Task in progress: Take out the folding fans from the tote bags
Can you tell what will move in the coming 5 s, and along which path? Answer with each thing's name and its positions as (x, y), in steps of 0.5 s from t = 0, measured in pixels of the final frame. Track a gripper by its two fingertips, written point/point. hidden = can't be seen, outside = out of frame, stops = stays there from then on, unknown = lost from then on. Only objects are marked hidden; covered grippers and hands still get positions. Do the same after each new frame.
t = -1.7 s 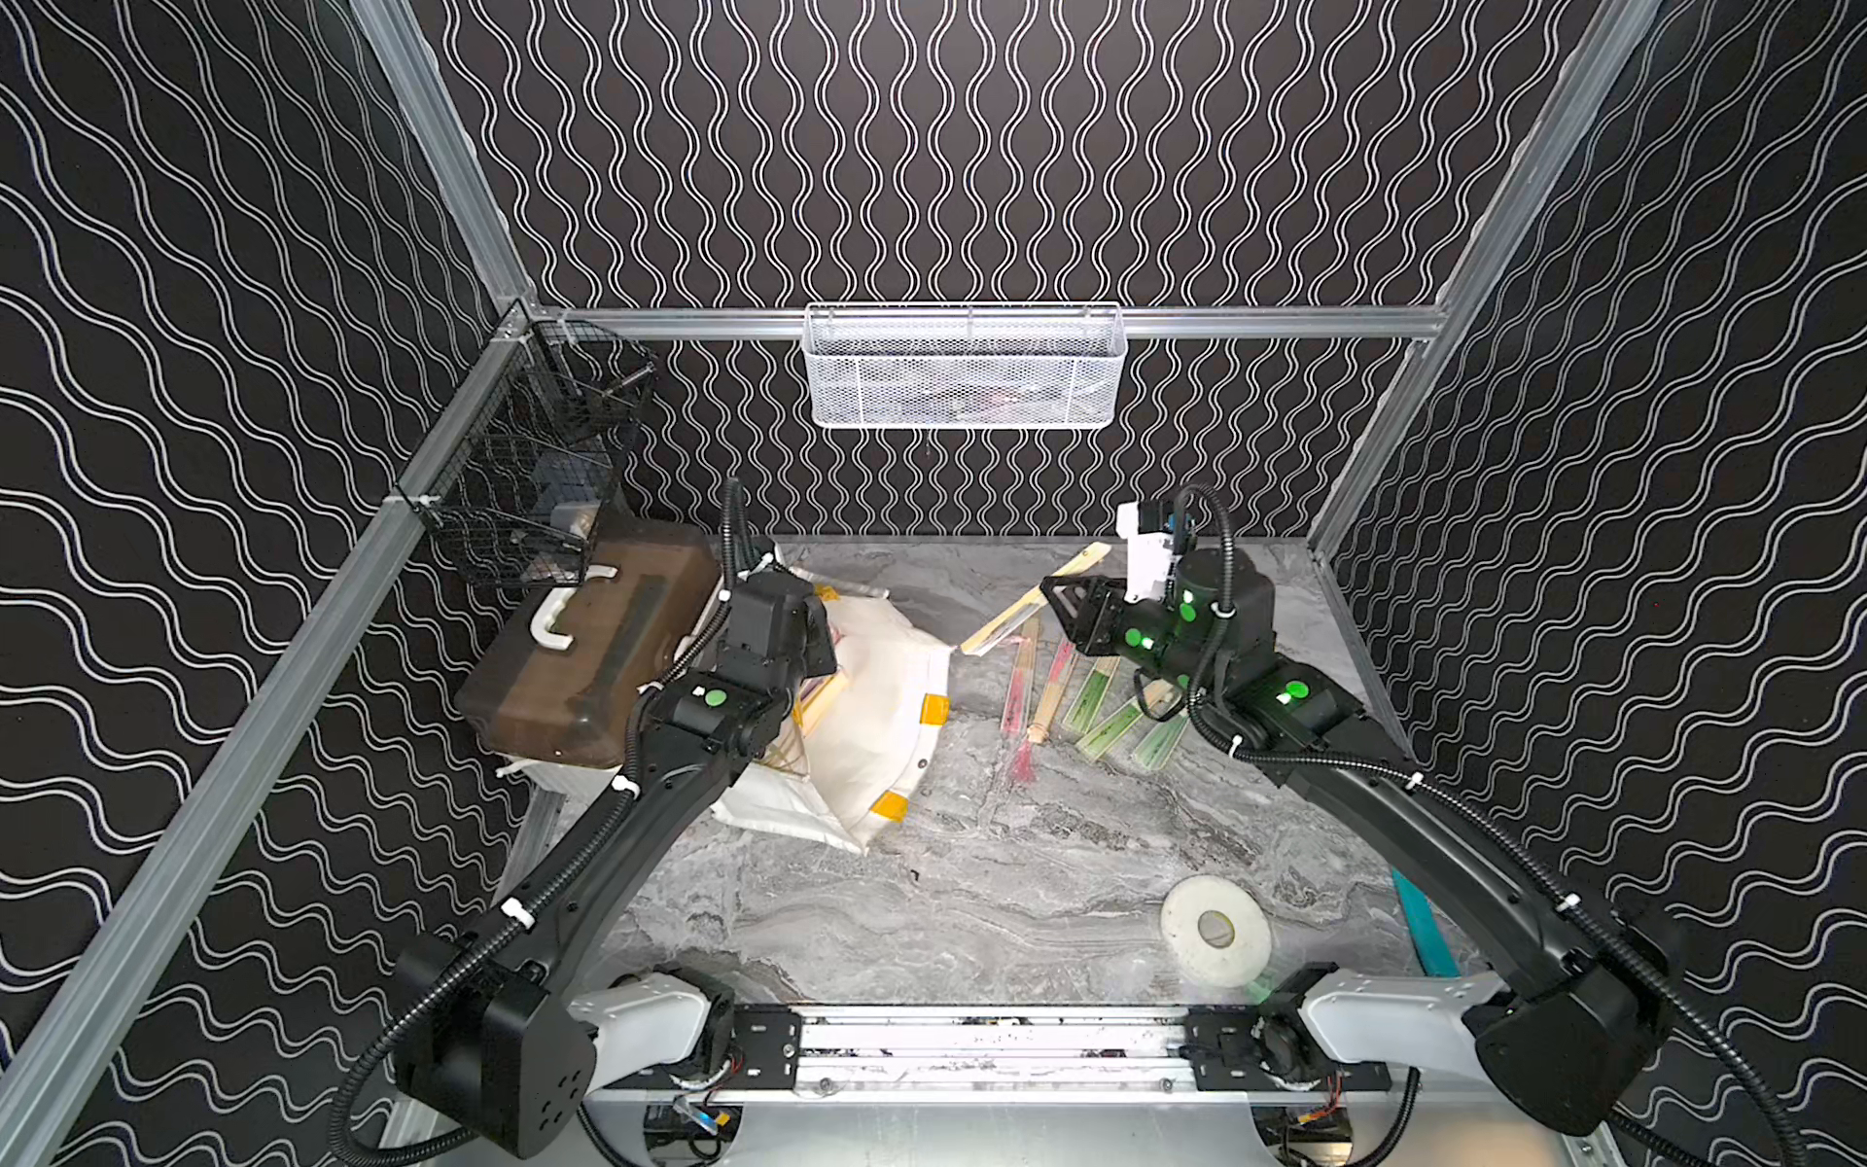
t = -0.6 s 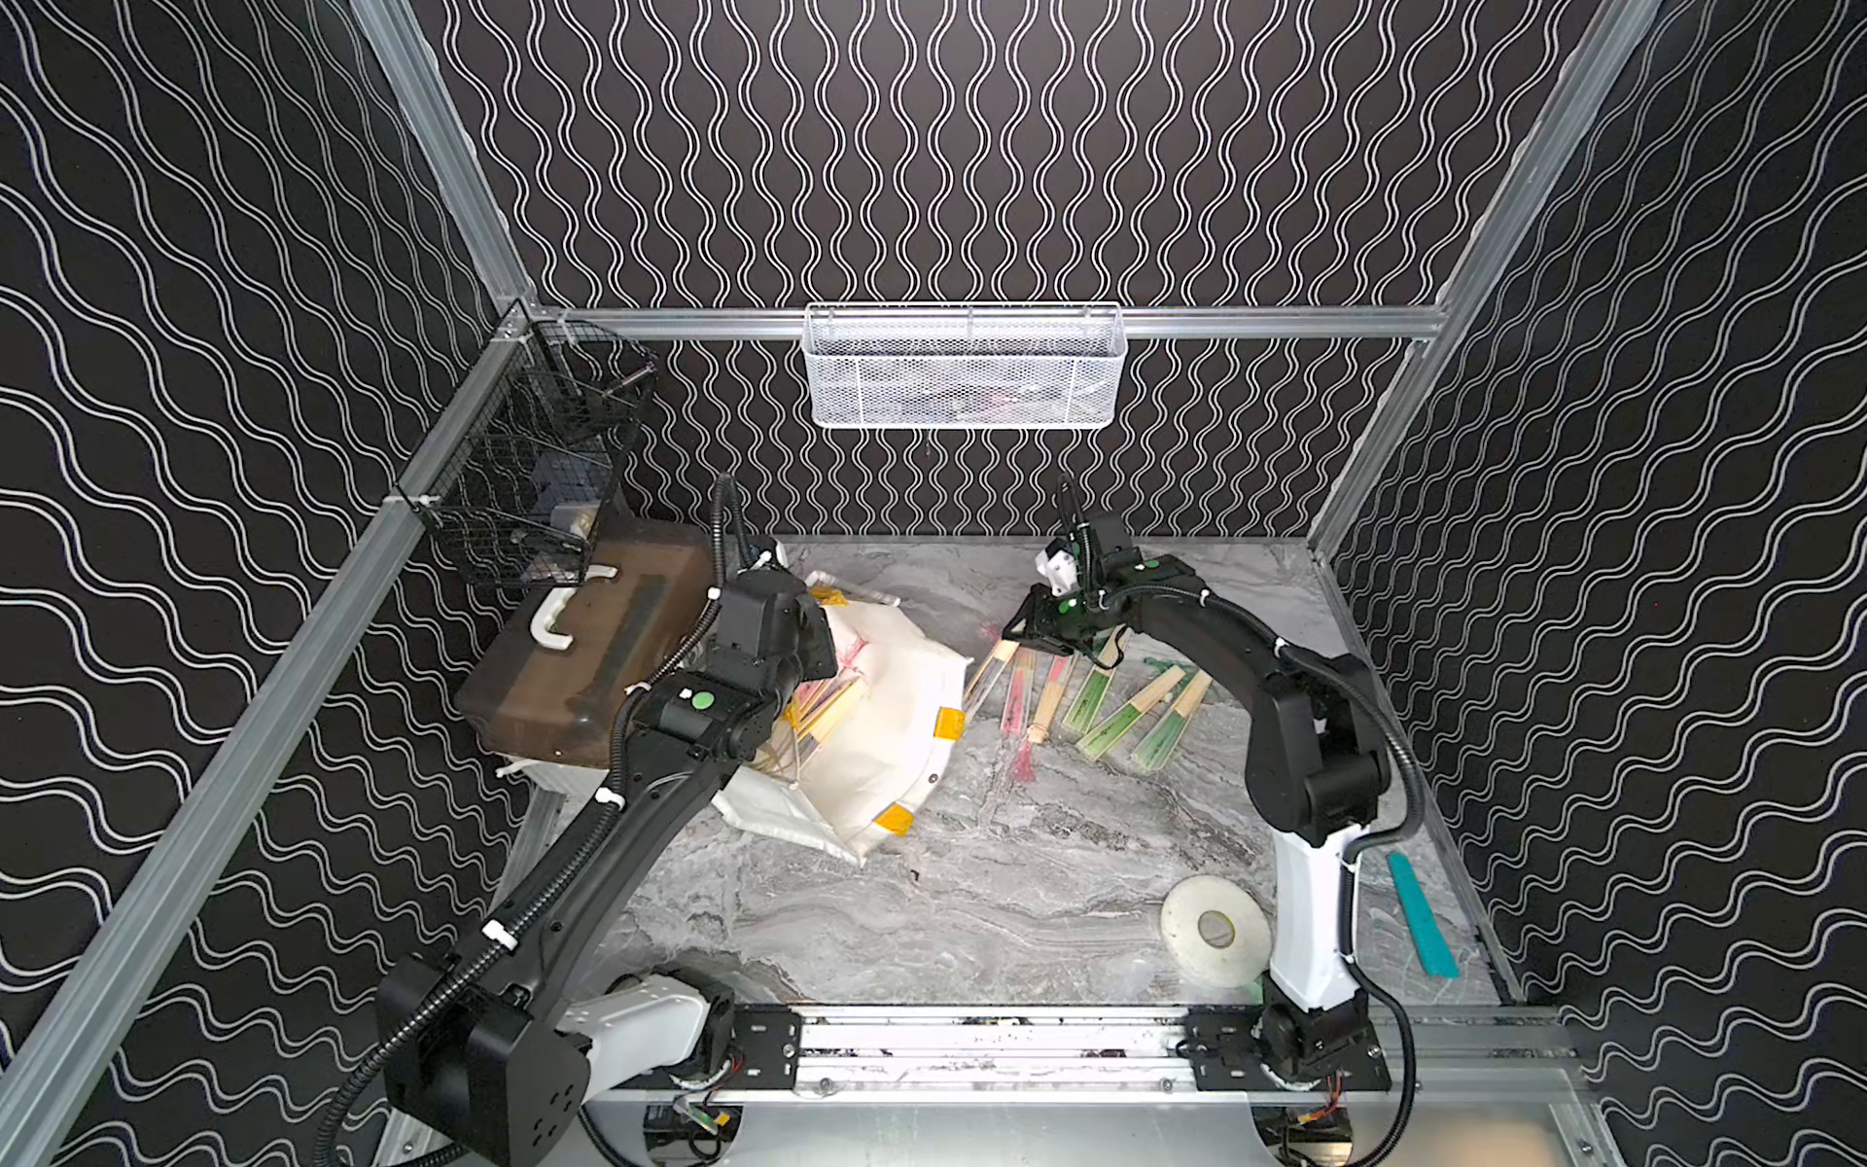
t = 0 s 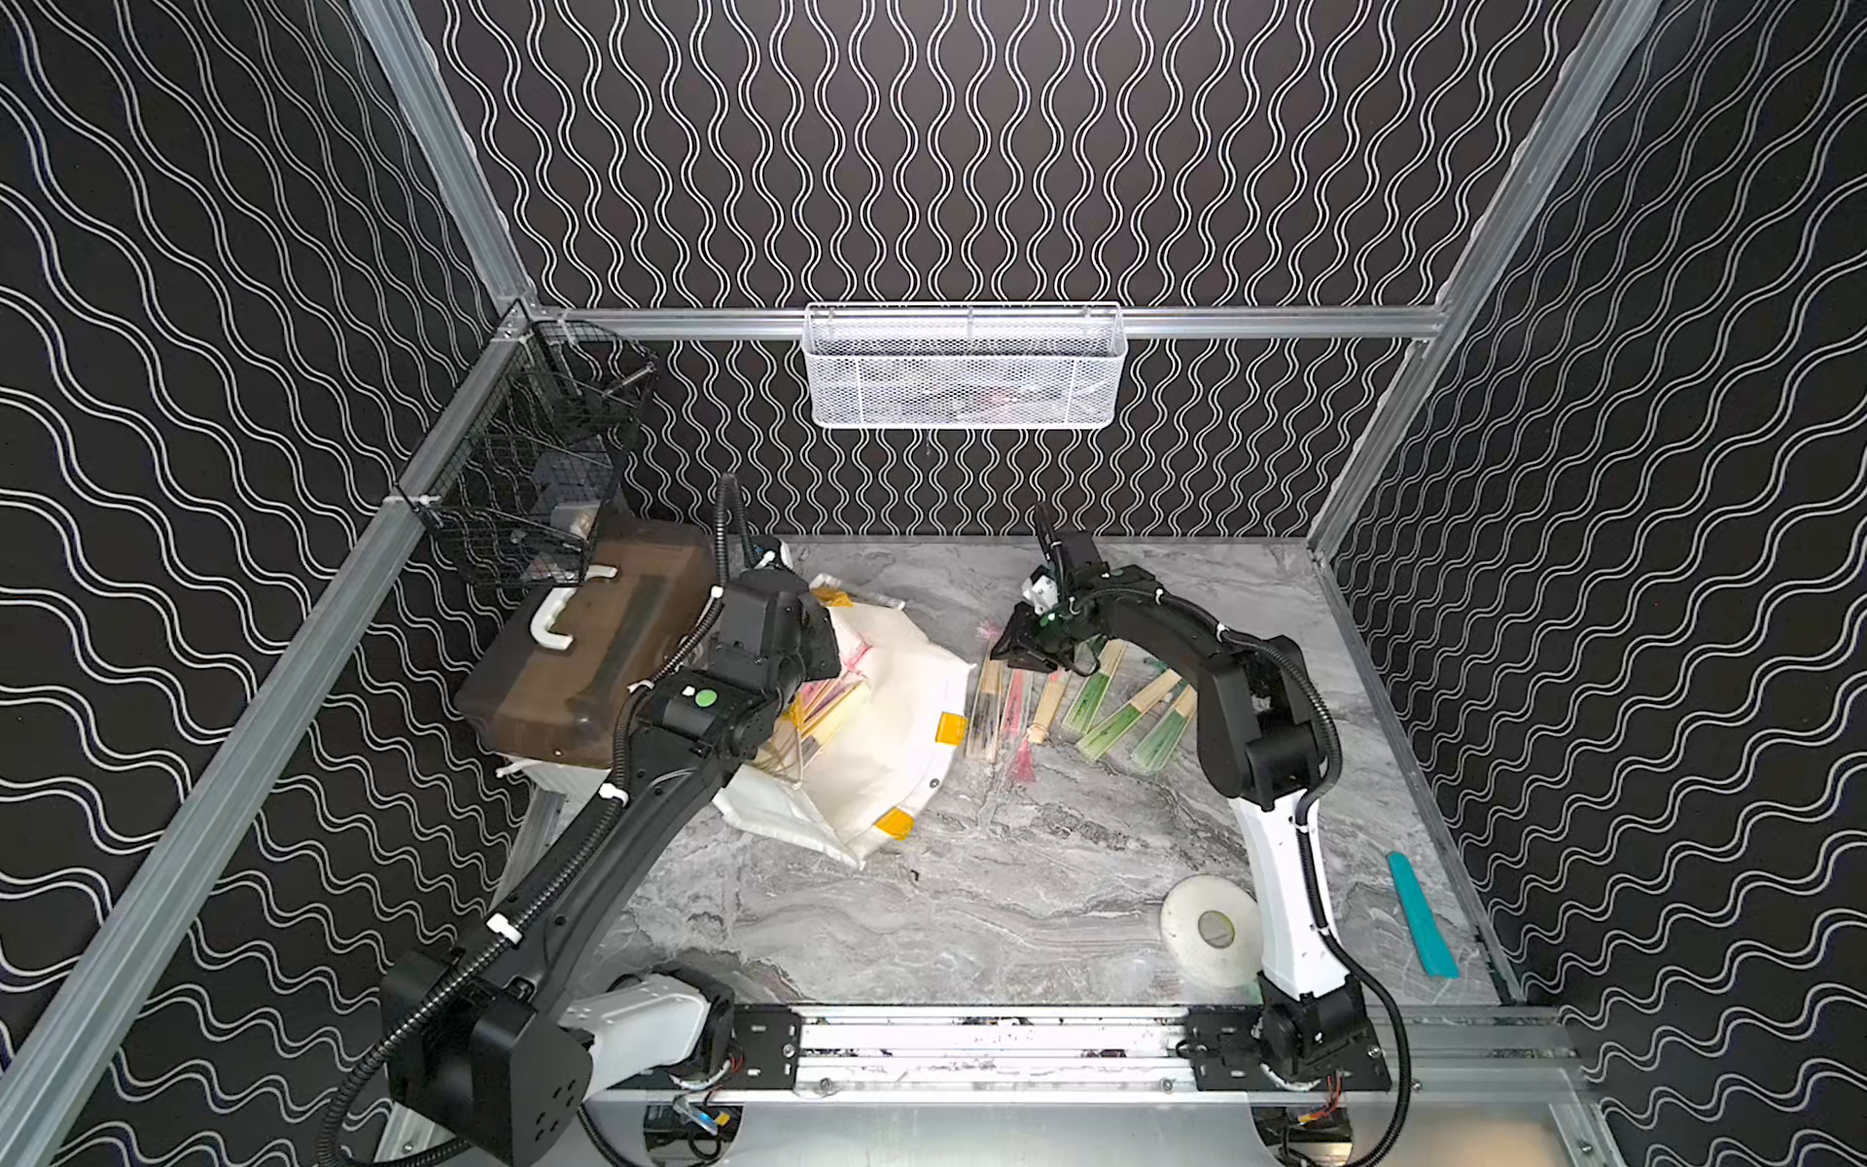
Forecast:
robot's left gripper: (806, 622)/(810, 621) (805, 622)/(809, 621) (816, 615)/(820, 614) (820, 608)/(824, 607) (822, 610)/(826, 609) (840, 616)/(843, 615) (843, 627)/(847, 626) (838, 649)/(842, 647) stops
robot's right gripper: (991, 655)/(1006, 663) (998, 625)/(1017, 634) (960, 665)/(981, 668) (897, 726)/(919, 724) (870, 743)/(896, 742) (829, 744)/(862, 742) (819, 727)/(857, 734) (845, 717)/(870, 726) stops

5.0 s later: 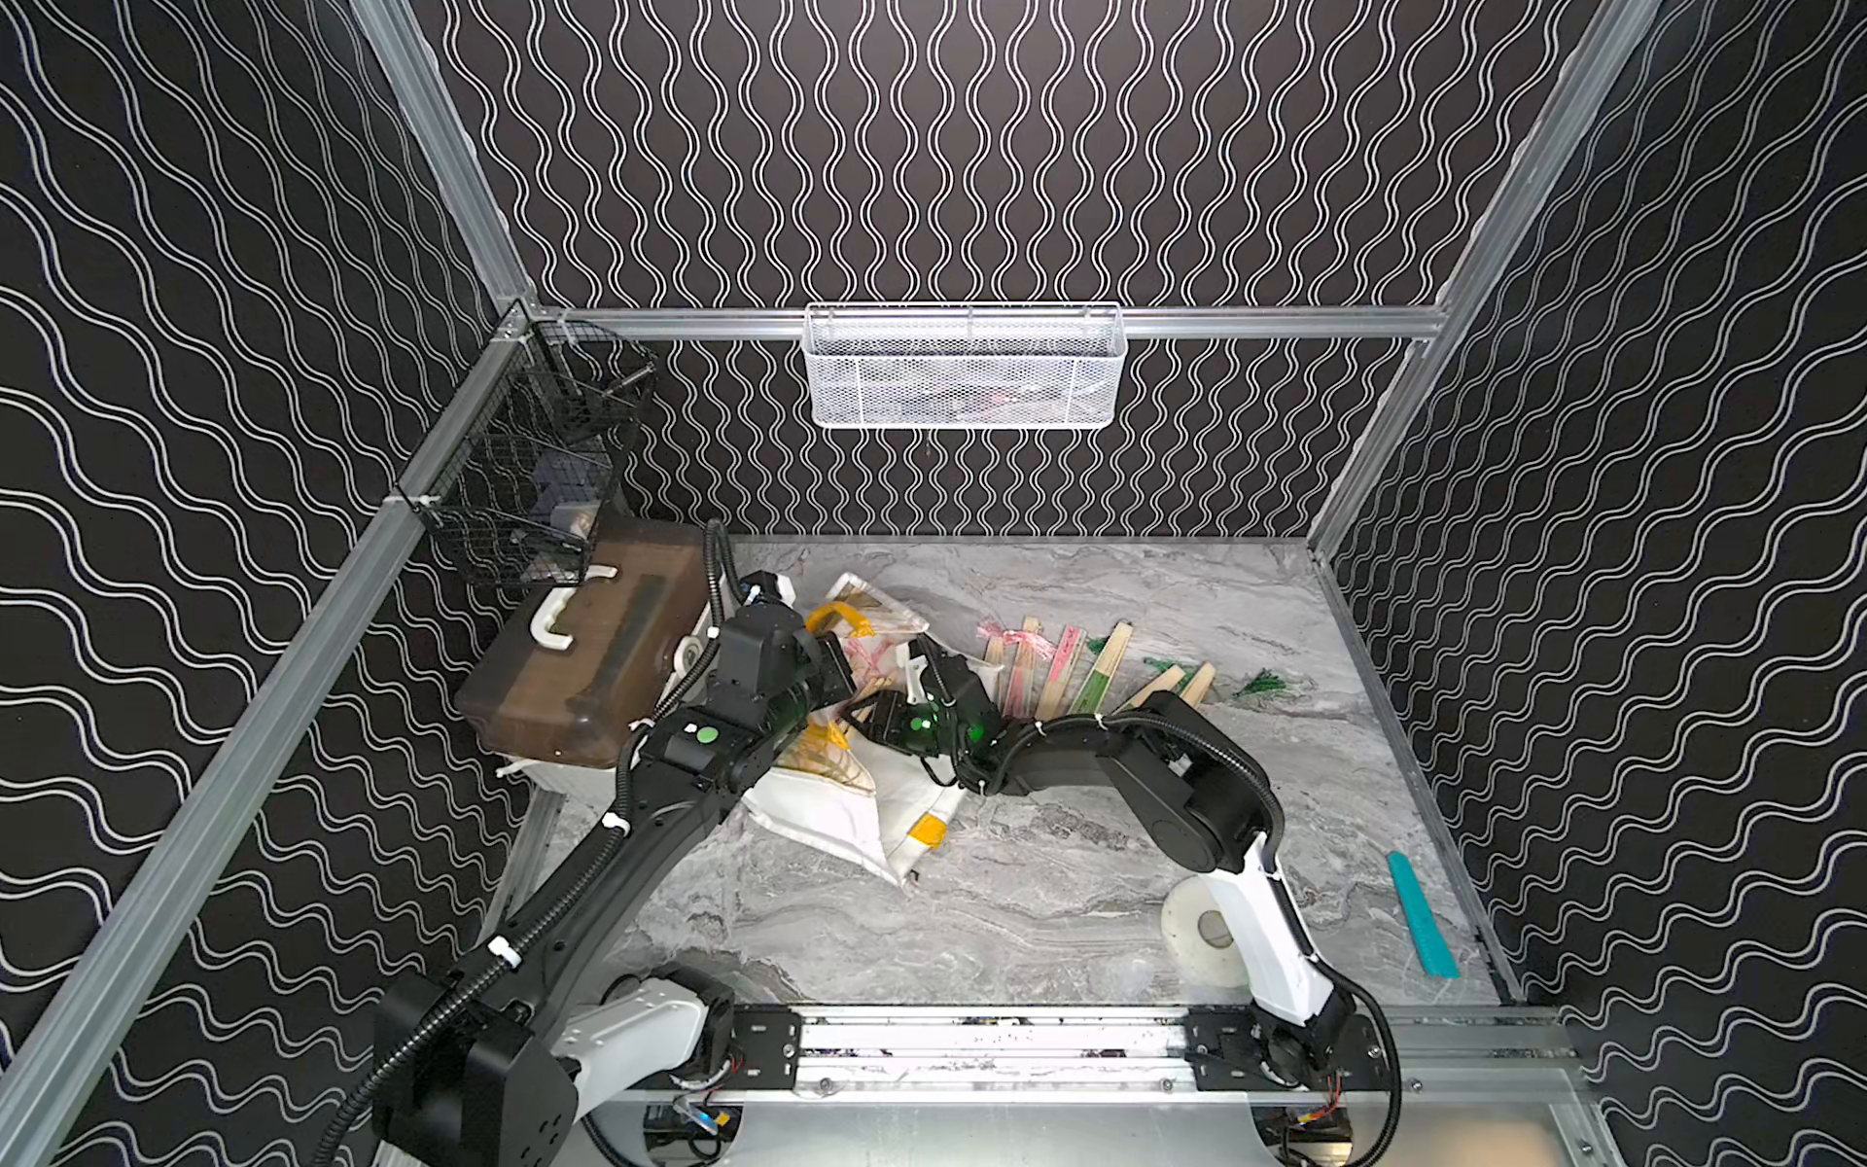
bamboo folding fan with dark leaf: (852, 715) (855, 715) (858, 715) (863, 716) (868, 720) (871, 721) (875, 705) (969, 690) (1059, 709) (1082, 836) (1082, 873)
pink folding fan: (849, 686) hidden hidden hidden hidden hidden hidden hidden (814, 703) stops
robot's left gripper: (836, 651)/(840, 649) (843, 656)/(846, 655) (826, 645)/(830, 644) (804, 638)/(808, 637) (795, 640)/(799, 639) (814, 641)/(818, 640) (812, 637)/(816, 636) (805, 619)/(808, 618) stops
robot's right gripper: (845, 711)/(862, 718) (837, 705)/(853, 714) (855, 708)/(861, 711) (856, 701)/(862, 703) (872, 694)/(881, 694) (857, 696)/(867, 696) (873, 680)/(877, 680) (966, 651)/(969, 650) (1060, 683)/(1063, 684) (1076, 809)/(1079, 811) (1074, 843)/(1079, 846)

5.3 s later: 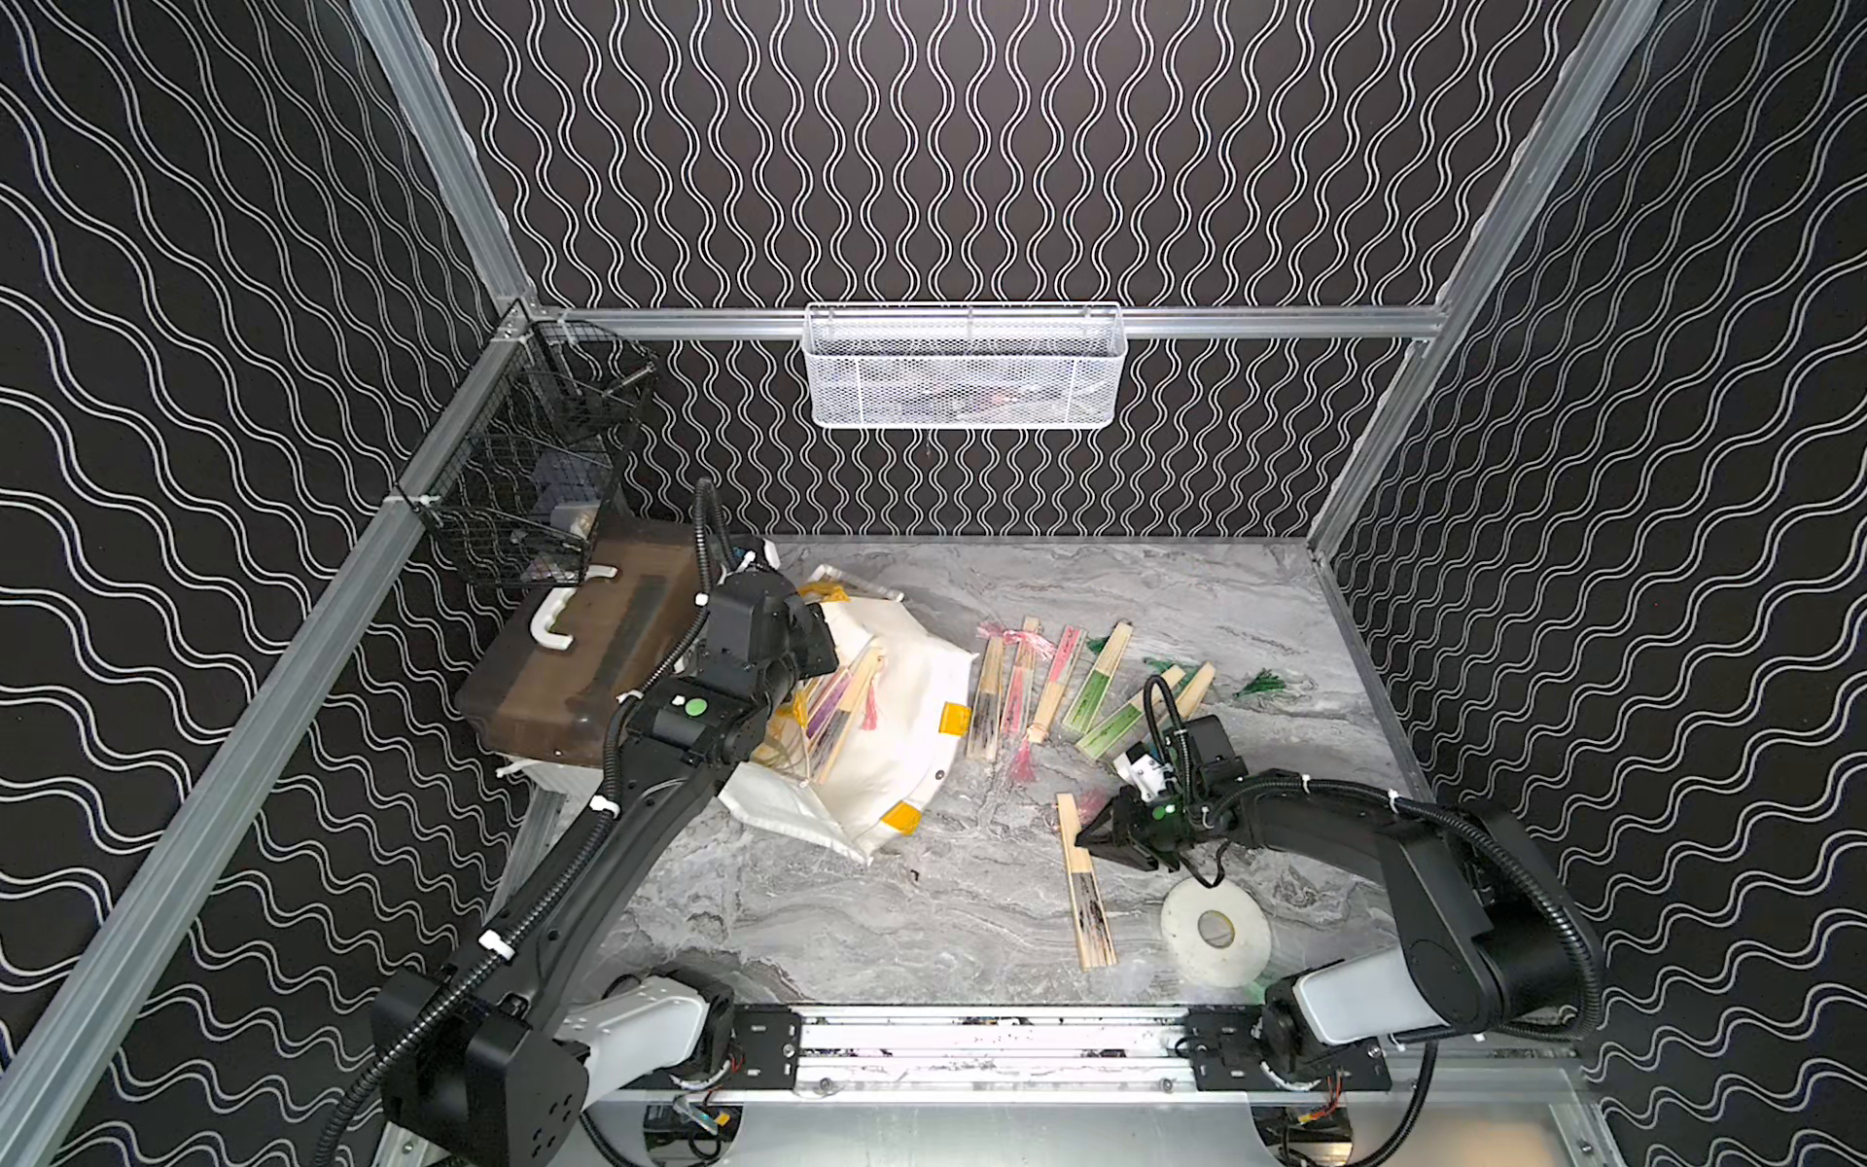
bamboo folding fan with grey leaf: (843, 712) (849, 717) (850, 715) (851, 713) (850, 708) (848, 705) (853, 701) (863, 693) (875, 684) (916, 658) (1004, 648)
robot's right gripper: (1079, 843)/(1091, 852) (1099, 760)/(1122, 770) (947, 731)/(966, 732) (865, 758)/(884, 759) (830, 756)/(847, 760) (827, 733)/(845, 740) (833, 712)/(844, 720) (846, 711)/(849, 713) (858, 710)/(861, 711) (884, 700)/(887, 700) (999, 638)/(1001, 639)

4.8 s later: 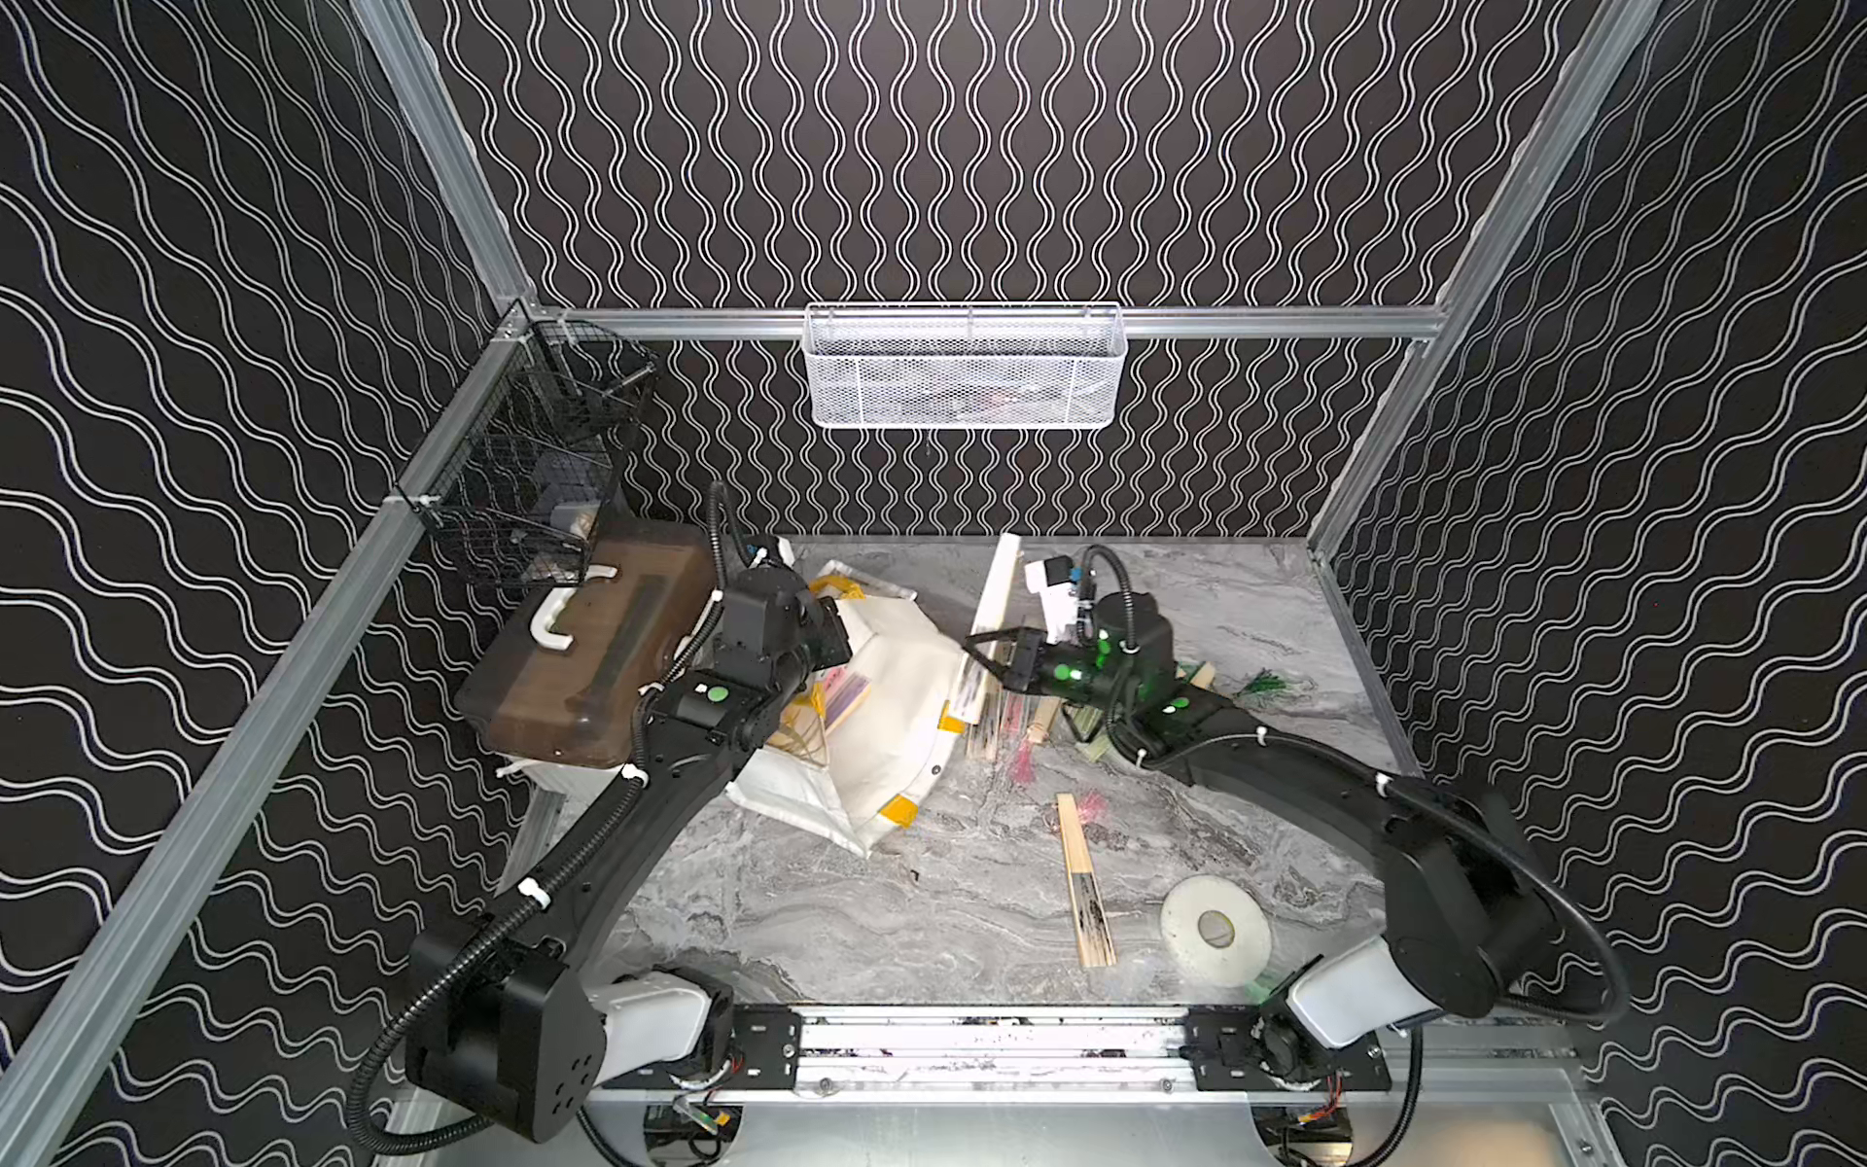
white tote bag with yellow handles: (849, 709) (851, 709) (852, 708) (854, 707) (855, 706) (855, 706) (858, 701) (865, 696) (880, 692) stops
bamboo folding fan with grey leaf: (986, 627) (1025, 671) (1046, 729) (1021, 823) (1015, 881) stops
purple folding fan: (828, 712) (828, 710) (829, 708) (831, 704) (831, 703) (832, 703) (835, 698) (843, 694) (861, 695) (869, 697) hidden
pink folding fan: (817, 694) (819, 693) (820, 691) (822, 689) (823, 689) (823, 688) (826, 685) (834, 681) (851, 678) (858, 680) hidden
robot's left gripper: (825, 612)/(829, 611) (827, 606)/(831, 605) (830, 610)/(834, 609) (836, 607)/(840, 607) (841, 608)/(845, 607) (842, 608)/(846, 607) (851, 604)/(855, 603) (847, 598)/(850, 598) (876, 597)/(880, 596) (887, 603)/(891, 602) (896, 606)/(900, 605)
robot's right gripper: (963, 645)/(965, 645) (1027, 668)/(1030, 668) (1033, 745)/(1036, 745) (1010, 843)/(1013, 844) (1002, 900)/(1008, 903) (1015, 887)/(1036, 894) (1007, 785)/(1031, 787) (919, 712)/(938, 716) (890, 707)/(908, 715) (881, 720)/(898, 729) (866, 697)/(883, 709)

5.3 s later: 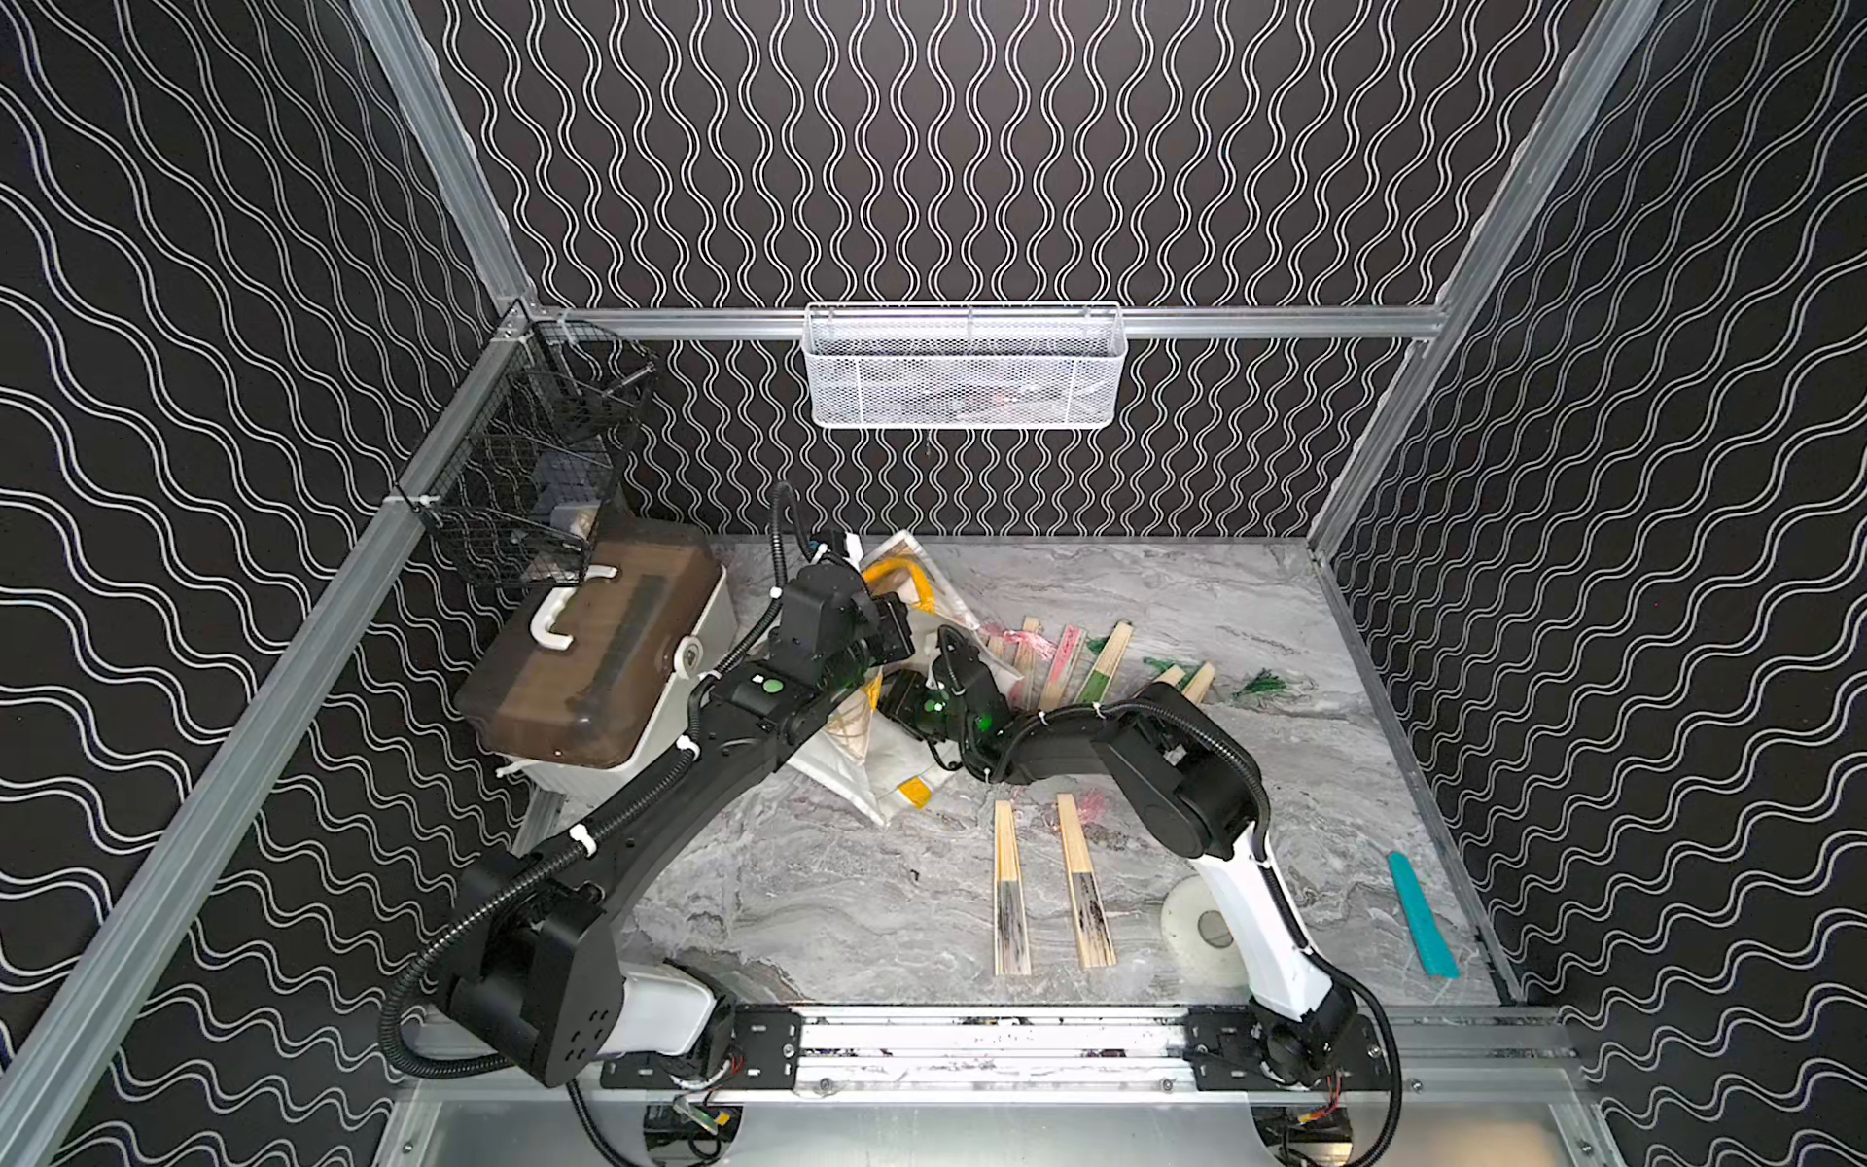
white tote bag with yellow handles: (890, 683) (893, 686) (896, 689) (899, 691) (882, 690) (864, 685) (850, 676) stops
purple folding fan: hidden hidden hidden (890, 683) (899, 670) (932, 661) (985, 673) (980, 743) (960, 826) (951, 869) (951, 872)
robot's left gripper: (904, 608)/(907, 607) (911, 617)/(914, 616) (920, 616)/(923, 615) (880, 595)/(883, 594) (872, 594)/(875, 593) (840, 582)/(844, 581) stops
robot's right gripper: (864, 689)/(880, 702) (885, 682)/(897, 694) (894, 678)/(903, 688) (898, 665)/(903, 670) (897, 660)/(898, 661) (944, 634)/(945, 634) (1002, 637)/(1004, 638) (1003, 690)/(1005, 691) (954, 787)/(956, 787) (941, 831)/(944, 832) (947, 826)/(959, 829)

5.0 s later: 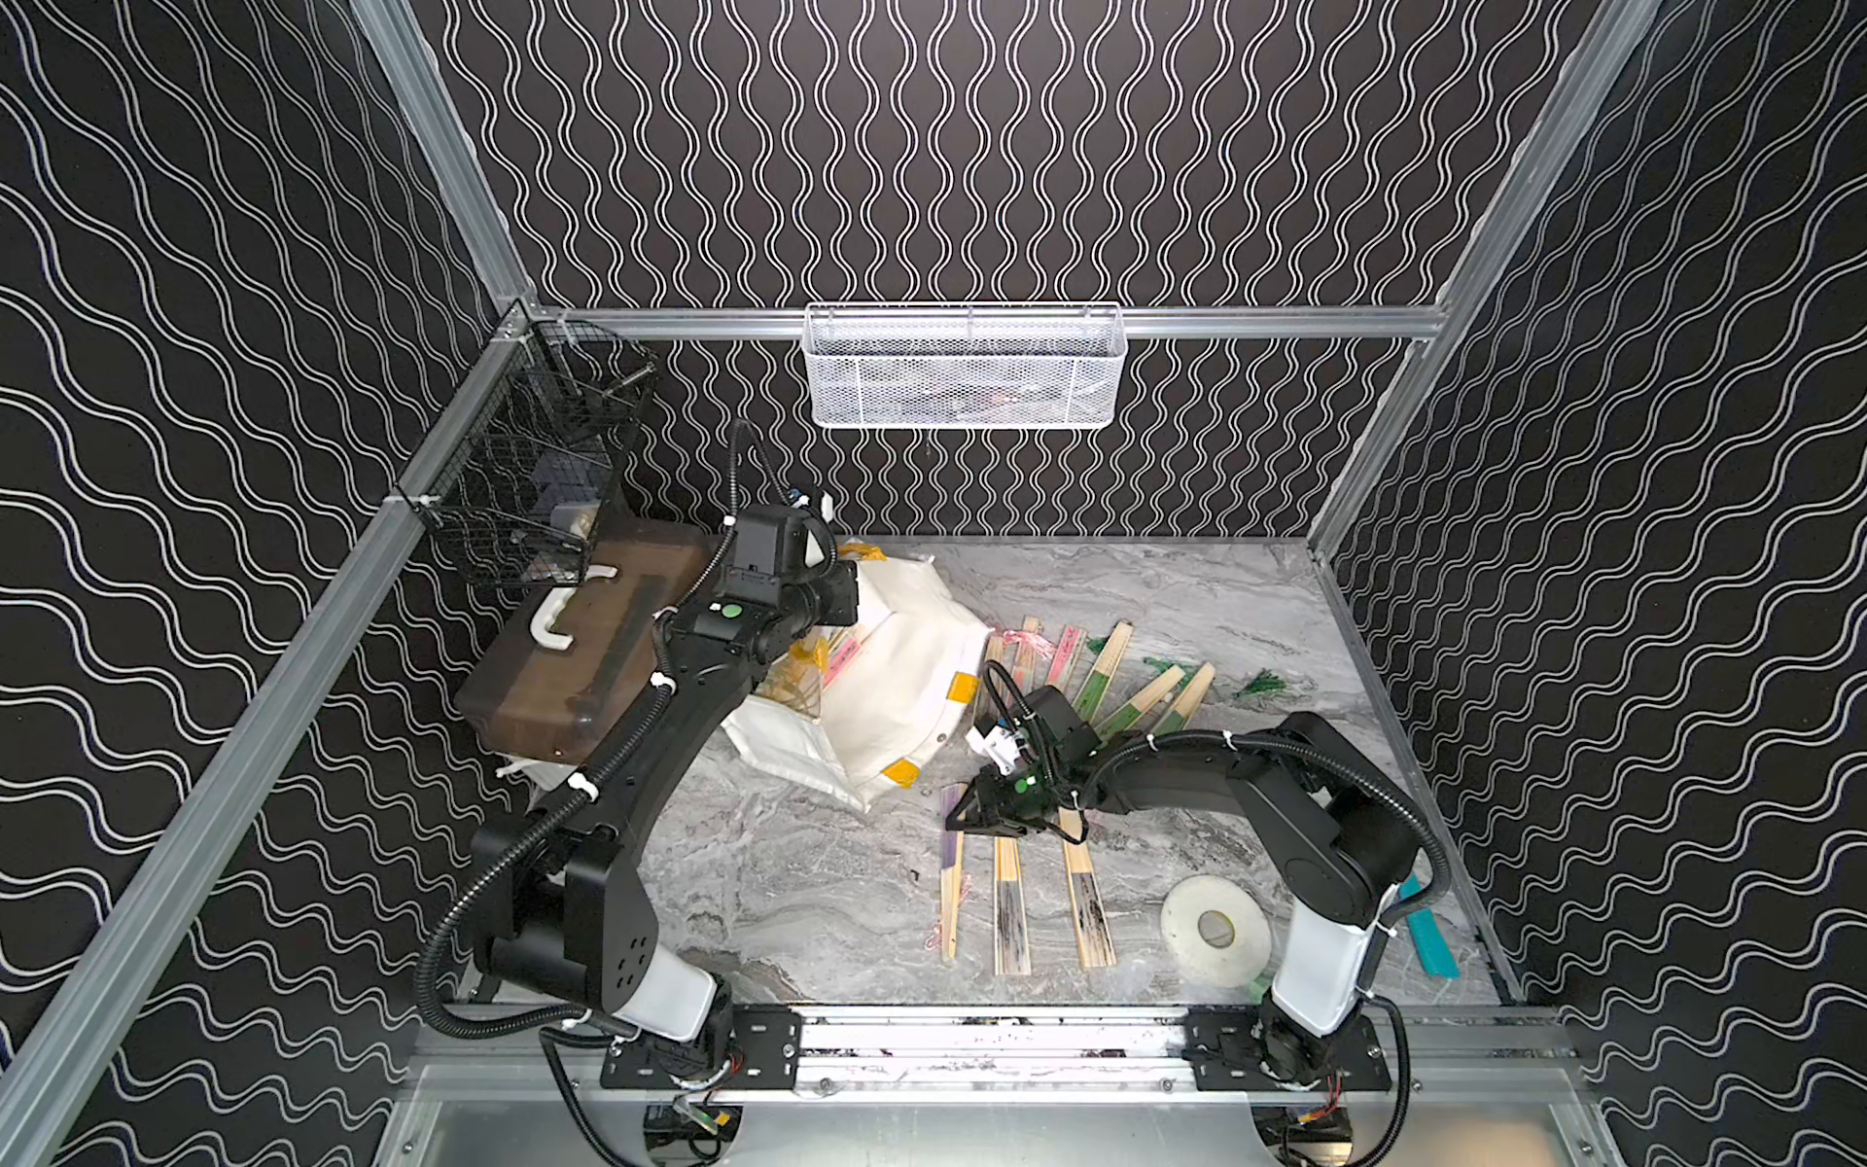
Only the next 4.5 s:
white tote bag with yellow handles: (855, 671) (857, 674) (861, 680) (866, 680) (875, 680) (882, 687) (882, 700) (890, 690) stops
pink folding fan: (826, 668) (830, 668) (837, 668) (849, 662) (858, 662) (865, 665) (872, 663) (879, 655) stops
robot's left gripper: (843, 578)/(847, 578) (846, 580)/(850, 580) (857, 584)/(860, 584) (858, 579)/(862, 579) (866, 578)/(869, 577) (874, 589)/(877, 588) (884, 612)/(887, 612) (896, 615)/(899, 614) (887, 613)/(889, 613) (877, 601)/(879, 601)
robot's right gripper: (947, 826)/(959, 829) (970, 803)/(988, 804) (939, 713)/(960, 714) (873, 702)/(894, 705) (845, 712)/(866, 717) (843, 706)/(869, 714) (839, 688)/(867, 700) (848, 668)/(868, 684) (854, 658)/(867, 671) (858, 653)/(865, 659)

